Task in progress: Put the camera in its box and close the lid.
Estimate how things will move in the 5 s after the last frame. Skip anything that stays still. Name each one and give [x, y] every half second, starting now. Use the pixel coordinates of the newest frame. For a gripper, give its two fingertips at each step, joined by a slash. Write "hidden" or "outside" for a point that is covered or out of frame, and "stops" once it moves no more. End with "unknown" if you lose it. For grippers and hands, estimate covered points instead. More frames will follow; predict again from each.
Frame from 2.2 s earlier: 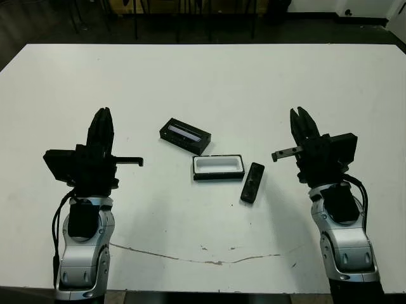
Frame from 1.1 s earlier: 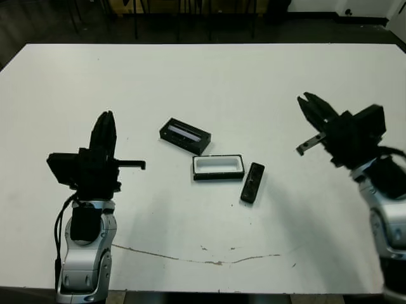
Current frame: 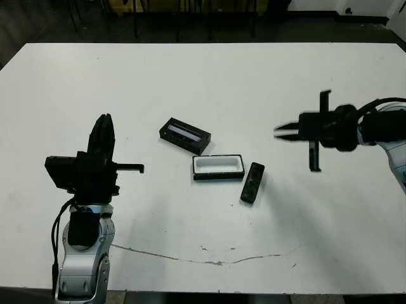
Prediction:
right gripper: [274, 137]/[274, 129] [277, 160]/[275, 154] [271, 176]/[269, 170] [269, 182]/[268, 177] [265, 180]/[265, 175] [260, 175]/[259, 170] [256, 171]/[254, 165] [253, 166]/[252, 159] [258, 153]/[258, 147] [268, 136]/[270, 130] [270, 154]/[278, 149]

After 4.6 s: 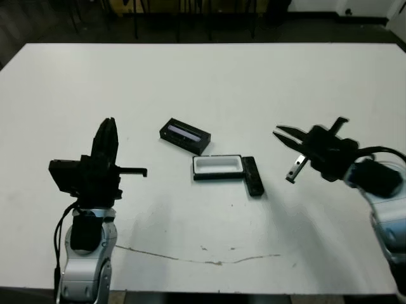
small black camera: [253, 176] [253, 176] [259, 177] [259, 177] [259, 177] [259, 177] [259, 177] [259, 177] [261, 177] [262, 177] [268, 174]
right gripper: [273, 132]/[276, 126] [270, 159]/[279, 155] [230, 167]/[263, 158] [231, 165]/[274, 158] [234, 165]/[285, 160] [239, 168]/[289, 164] [243, 175]/[291, 171] [244, 180]/[292, 177] [249, 182]/[285, 179] [257, 182]/[277, 178] [264, 180]/[281, 175]

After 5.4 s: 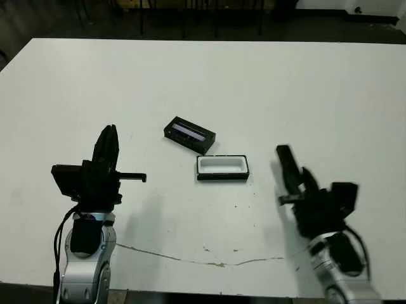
small black camera: [289, 166] [294, 118] [260, 112] [233, 129] [227, 143] [222, 155] [219, 161] [219, 163] stops
left gripper: [108, 125]/[114, 125] [110, 125]/[115, 124] [113, 124]/[119, 123] [118, 122]/[123, 121] stops
right gripper: [285, 172]/[303, 167] [293, 128]/[310, 117] [263, 119]/[273, 104] [237, 132]/[241, 117] [231, 146]/[232, 131] [229, 157]/[227, 143] [228, 163]/[225, 149] [227, 165]/[224, 152] [225, 168]/[222, 155] [226, 163]/[225, 142] [230, 143]/[239, 112]

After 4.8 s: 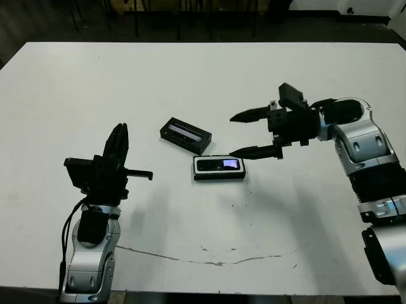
left gripper: [121, 123]/[126, 123] [120, 124]/[125, 124] [121, 84]/[126, 86] [137, 18]/[140, 23] [162, 47]/[165, 52] [179, 103]/[180, 108] [177, 117]/[177, 123] [171, 112]/[170, 117] [169, 110]/[168, 115] [172, 113]/[171, 118] [171, 118]/[169, 123]
right gripper: [229, 154]/[230, 120] [232, 126]/[253, 100] [232, 131]/[248, 114] [232, 135]/[235, 130] [227, 138]/[231, 132] [227, 143]/[230, 137] [229, 149]/[231, 143] [229, 154]/[231, 148] [223, 158]/[226, 153] stops

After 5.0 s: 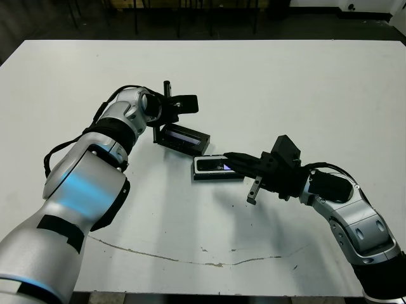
black box lid: [183, 140] [183, 141] [180, 142] [174, 145] [173, 152] [174, 159] stops
left gripper: [171, 118]/[169, 123] [173, 120]/[171, 125] [167, 122]/[165, 126] [162, 128]/[159, 132] [165, 137]/[161, 141] [163, 134]/[160, 138] [141, 115]/[139, 120] [122, 88]/[124, 93] [111, 94]/[125, 103] [130, 121]/[153, 146] [142, 137]/[169, 169]
right gripper: [221, 160]/[224, 154] [221, 161]/[223, 155] [220, 162]/[223, 156] [219, 164]/[222, 158] [218, 164]/[221, 157] [218, 164]/[221, 157] [218, 164]/[220, 158] [218, 166]/[220, 160] [223, 169]/[226, 162] [229, 170]/[232, 164] [230, 171]/[233, 165]

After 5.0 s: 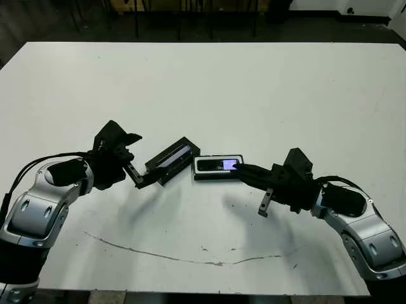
black box lid: [173, 161] [173, 161] [173, 161] [173, 161] [175, 160] [174, 157] [164, 141] [170, 112] [188, 130] [200, 142] [206, 152]
left gripper: [142, 137]/[169, 169] [145, 146]/[173, 173] [150, 149]/[176, 175] [153, 153]/[176, 185] [156, 158]/[178, 181] [155, 160]/[177, 175] [145, 146]/[168, 159] [148, 115]/[171, 133] [164, 127]/[180, 149] [180, 137]/[191, 159] [186, 143]/[195, 166]
right gripper: [230, 171]/[233, 165] [230, 172]/[233, 167] [231, 174]/[234, 168] [230, 174]/[233, 168] [231, 174]/[234, 167] [232, 173]/[235, 166] [239, 168]/[242, 163] [248, 160]/[251, 155] [269, 136]/[273, 131] [278, 128]/[282, 123] [278, 127]/[282, 122]

